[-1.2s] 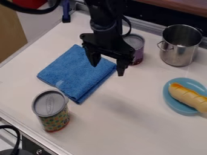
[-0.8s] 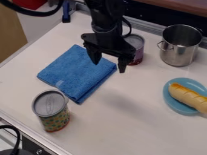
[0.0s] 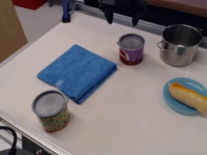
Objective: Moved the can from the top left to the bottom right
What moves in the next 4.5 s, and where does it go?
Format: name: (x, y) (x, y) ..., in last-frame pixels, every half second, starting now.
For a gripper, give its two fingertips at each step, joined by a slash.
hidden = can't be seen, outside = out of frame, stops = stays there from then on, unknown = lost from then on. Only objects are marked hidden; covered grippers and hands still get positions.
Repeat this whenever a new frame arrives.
purple can: (131, 49) (131, 49) (131, 49) (130, 50) (129, 54) (131, 62) (130, 74) (128, 89) (128, 105) (129, 118)
black gripper: (110, 24)/(134, 26) (116, 27)/(138, 29) (118, 33)/(139, 33) (113, 40)/(135, 39) (114, 49)/(137, 44) (116, 54)/(139, 50) (116, 64)/(140, 61) (114, 76)/(141, 76) (114, 91)/(143, 93) (115, 102)/(145, 107)

